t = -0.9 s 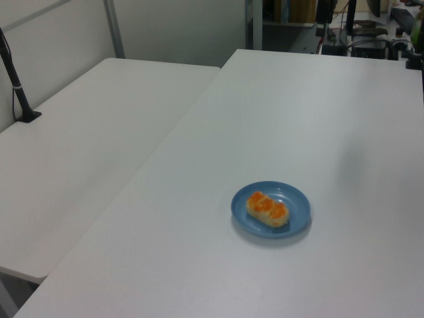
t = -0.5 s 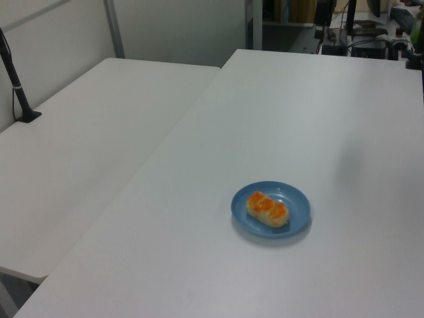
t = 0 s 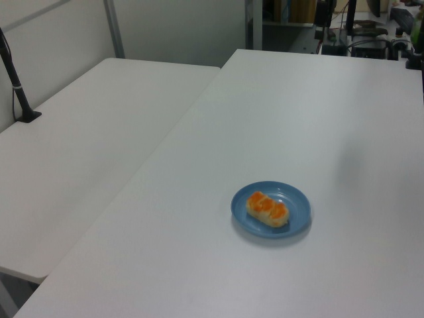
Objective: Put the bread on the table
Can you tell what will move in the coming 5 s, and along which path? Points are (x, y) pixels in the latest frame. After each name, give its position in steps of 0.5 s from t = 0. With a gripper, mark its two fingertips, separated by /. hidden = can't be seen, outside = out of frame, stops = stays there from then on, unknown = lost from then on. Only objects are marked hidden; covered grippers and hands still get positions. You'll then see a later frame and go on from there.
orange-topped bread loaf: (268, 209) (268, 209) (268, 209) (268, 209) (268, 209) (268, 209) (268, 209) (268, 209) (268, 209) (266, 206) (260, 176)
gripper: (327, 27)/(320, 39) (326, 28)/(319, 40) (326, 28)/(319, 41) (326, 33)/(319, 45) (326, 37)/(319, 49) (321, 59)/(315, 72) (295, 115)/(278, 126) (282, 175)/(260, 187) (280, 199)/(260, 214) (271, 207)/(267, 211) (262, 173)/(261, 175)

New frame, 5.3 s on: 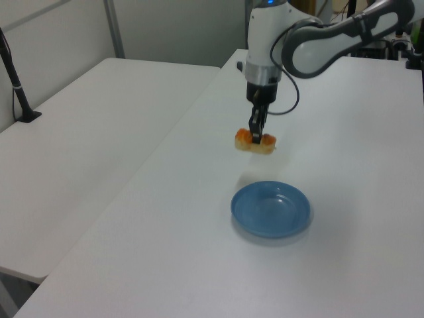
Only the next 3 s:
gripper: (258, 140)/(257, 142) (266, 130)/(266, 131) (265, 142)/(264, 144) (264, 122)/(259, 134) (300, 53)/(288, 65) (341, 17)/(327, 25) (323, 27)/(311, 37)

